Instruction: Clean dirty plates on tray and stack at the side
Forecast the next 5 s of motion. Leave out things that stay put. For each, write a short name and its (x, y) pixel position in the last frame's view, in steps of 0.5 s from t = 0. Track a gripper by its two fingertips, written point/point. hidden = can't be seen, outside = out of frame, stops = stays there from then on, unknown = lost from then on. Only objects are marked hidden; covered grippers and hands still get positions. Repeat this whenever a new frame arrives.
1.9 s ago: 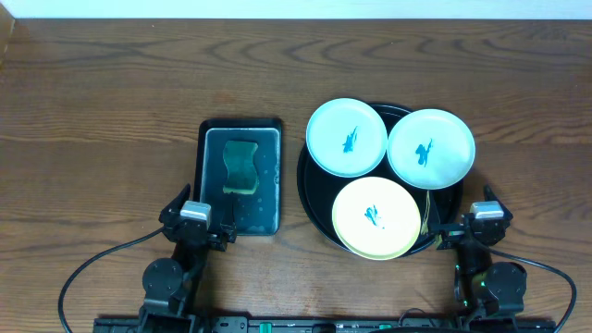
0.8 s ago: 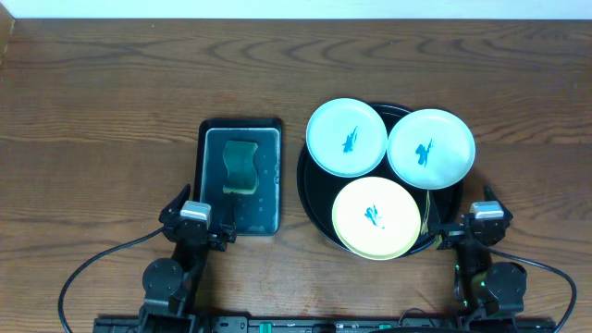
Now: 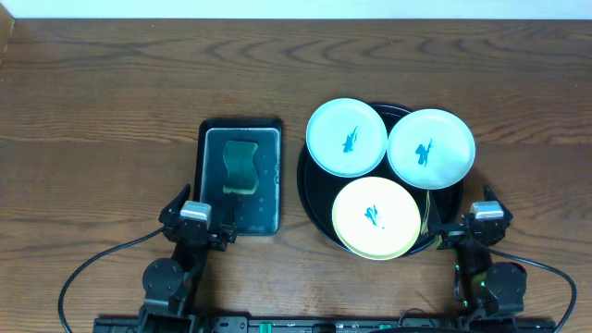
robot's left gripper: (191, 187)/(231, 194) (191, 186)/(231, 194) (191, 186)/(231, 194) (190, 187)/(229, 194) (196, 195)/(233, 198) (205, 184)/(242, 187) (214, 190)/(249, 194) (214, 195)/(248, 198) (214, 194)/(249, 198) (215, 195)/(249, 198) (212, 187)/(248, 190)
robot's right gripper: (431, 191)/(483, 187) (431, 191)/(483, 187) (431, 191)/(483, 187) (431, 191)/(483, 187) (431, 191)/(483, 187) (431, 191)/(483, 187) (431, 191)/(483, 187) (431, 191)/(483, 187) (431, 191)/(483, 187) (432, 189)/(482, 188) (433, 177)/(483, 179)

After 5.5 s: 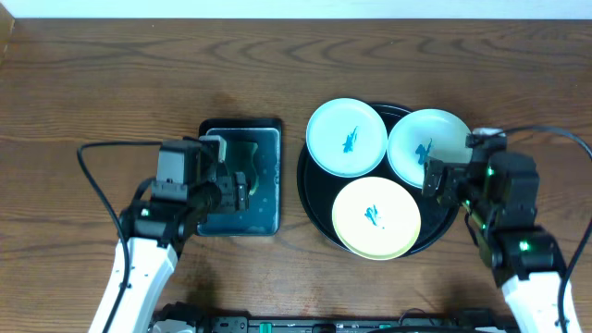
robot's left gripper: (212, 181)/(248, 182) (188, 174)/(227, 169) (191, 137)/(229, 132) (217, 158)/(247, 155) (230, 169)/(255, 167) (225, 165)/(250, 162) (229, 167)/(247, 164) (237, 167)/(241, 166) (236, 170)/(238, 170) (228, 161)/(231, 161) (230, 172)/(232, 172)
robot's right gripper: (426, 159)/(475, 161) (424, 161)/(473, 162) (410, 160)/(456, 157) (409, 159)/(455, 157) (407, 160)/(452, 158) (407, 160)/(452, 158) (407, 160)/(452, 158) (407, 160)/(452, 158) (407, 161)/(452, 159) (405, 182)/(430, 183) (404, 197)/(422, 198)

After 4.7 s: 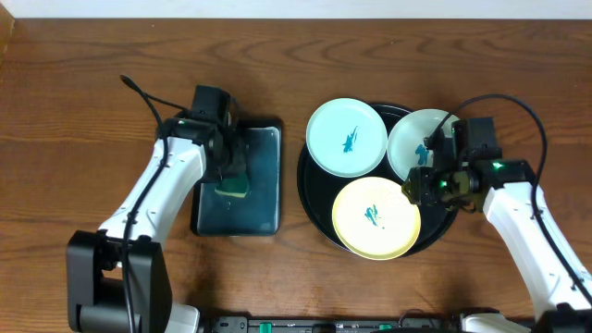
green and yellow sponge: (234, 170) (234, 174) (234, 175) (234, 173) (235, 158) (233, 117) (228, 101) (229, 102) (231, 105) (248, 127) (268, 154)
yellow plate: (376, 218) (376, 218) (371, 214) (361, 199) stops
light blue plate: (346, 138) (346, 138) (347, 134) (352, 118) stops
robot's left gripper: (229, 167)/(232, 167) (230, 172)/(232, 172) (230, 172)/(233, 172) (230, 172)/(233, 172) (233, 151)/(236, 150) (229, 105)/(231, 105) (225, 100)/(227, 99) (225, 100)/(227, 99) (226, 102)/(228, 102) (241, 153)/(243, 152) (269, 167)/(271, 166)
robot's right gripper: (404, 189)/(426, 191) (405, 203)/(419, 204) (411, 209)/(411, 209) (400, 199)/(400, 199) stops

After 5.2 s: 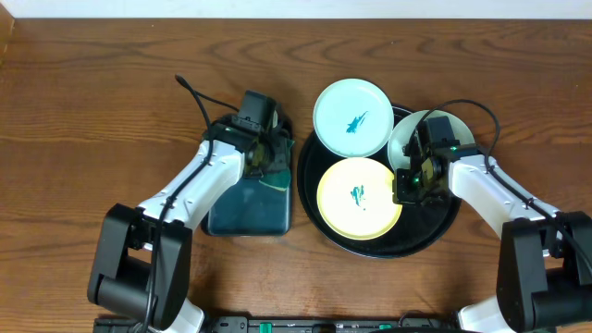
green and yellow sponge: (277, 165) (282, 150) (295, 143) (335, 169) (357, 191) (357, 196) (347, 186) (361, 198) (368, 203) (344, 181) (307, 164)
robot's left gripper: (275, 160)/(277, 160) (277, 155)/(279, 155) (294, 142)/(296, 142) (334, 146)/(337, 146) (358, 190)/(360, 191) (360, 198)/(362, 199) (333, 175)/(335, 175) (364, 197)/(366, 198) (372, 204)/(374, 205) (338, 174)/(340, 174) (323, 150)/(325, 150)

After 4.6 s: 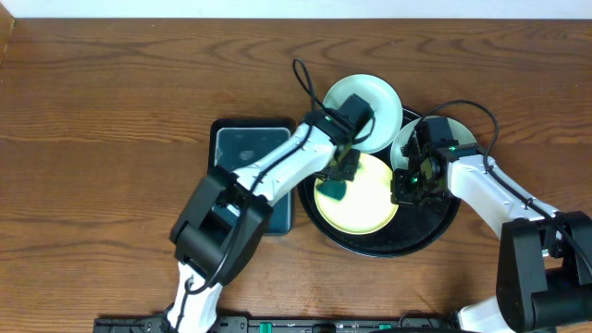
green and yellow sponge: (339, 175) (299, 161) (259, 148) (242, 149) stops
yellow plate: (356, 193) (353, 194) (351, 194) (352, 181) (355, 162) (358, 143) (353, 139) (360, 135) (405, 112) (511, 117) (517, 163)
robot's left gripper: (334, 171)/(336, 171) (312, 147)/(314, 147) (248, 129)/(250, 129) (239, 146)/(241, 146) stops
robot's right gripper: (398, 199)/(398, 200) (394, 199)/(398, 199) (389, 196)/(389, 196) (388, 184)/(388, 184) (413, 150)/(413, 150) (404, 129)/(404, 129) (389, 123)/(389, 123) (395, 122)/(395, 122) (454, 121)/(454, 121) (551, 148)/(551, 148) (547, 192)/(547, 192)

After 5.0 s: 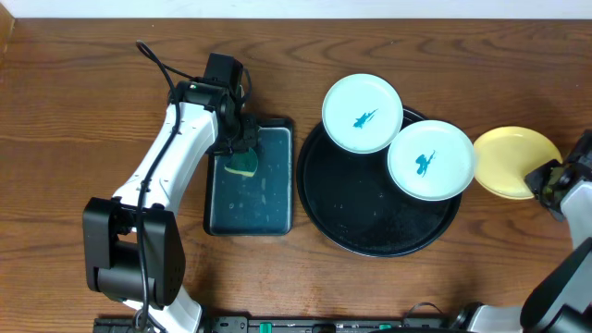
green and yellow sponge: (241, 153) (241, 153) (241, 153) (241, 153) (241, 153) (241, 153) (261, 156) (322, 171) (356, 179) (356, 188) (346, 176)
light blue plate: (363, 113) (363, 113) (363, 113) (361, 113) (358, 114) (355, 115) (357, 113) (369, 108) (372, 106) stops
light blue plate: (431, 160) (431, 160) (431, 160) (426, 160) (417, 159) (408, 158) (372, 183) (363, 186) stops
robot's left gripper: (240, 145)/(242, 145) (240, 145)/(242, 145) (240, 145)/(242, 145) (240, 145)/(242, 145) (240, 145)/(242, 145) (240, 145)/(242, 145) (255, 148)/(257, 148) (326, 166)/(328, 166) (358, 170)/(361, 171) (352, 185)/(354, 186) (338, 172)/(340, 172)
robot's right gripper: (547, 192)/(547, 192) (521, 158)/(535, 175) (468, 148)/(485, 155) (470, 154)/(481, 159) (470, 160)/(470, 160) (447, 164)/(447, 164) (405, 182)/(405, 182) (403, 186)/(403, 186) stops

